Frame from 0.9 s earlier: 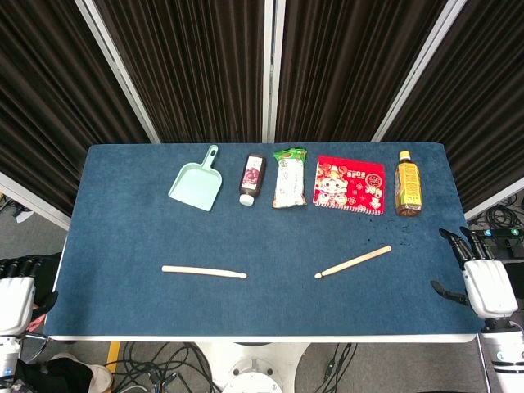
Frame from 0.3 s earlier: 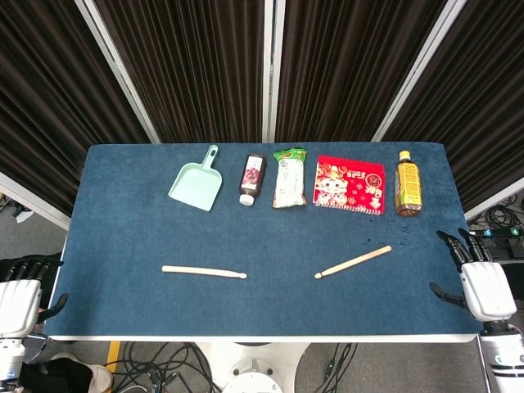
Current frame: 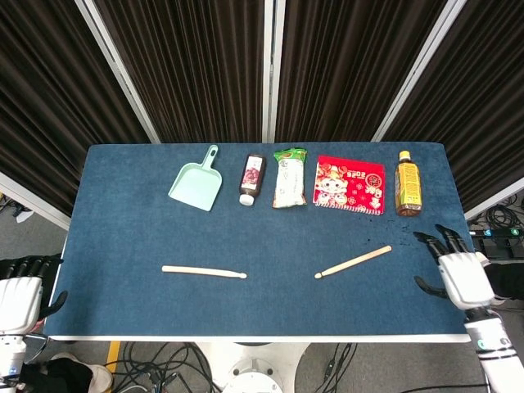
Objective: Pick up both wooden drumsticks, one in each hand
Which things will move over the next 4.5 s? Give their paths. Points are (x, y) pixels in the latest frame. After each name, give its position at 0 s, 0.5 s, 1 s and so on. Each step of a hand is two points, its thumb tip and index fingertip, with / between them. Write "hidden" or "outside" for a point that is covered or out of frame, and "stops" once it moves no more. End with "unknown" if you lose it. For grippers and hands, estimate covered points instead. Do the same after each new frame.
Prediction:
wooden drumstick: (354, 262) (354, 262) (354, 262) (353, 261) (359, 241) (373, 216) (377, 221) (383, 223) (382, 225) (382, 233)
left robot hand: (65, 292)/(62, 261) (68, 291)/(64, 260) (69, 291)/(66, 260) (70, 291)/(67, 260) (102, 278)/(104, 249) (143, 273)/(150, 252) (162, 275)/(173, 256) (174, 276)/(183, 258) (178, 276)/(187, 260) (180, 279)/(184, 263)
right robot hand: (416, 278)/(414, 233) (380, 266)/(372, 241) (373, 262)/(365, 245) (373, 261)/(366, 247) (380, 246)/(375, 231) (393, 223)/(391, 209) (395, 228)/(394, 215) (400, 232)/(399, 219) (400, 233)/(398, 220) (398, 242)/(397, 228)

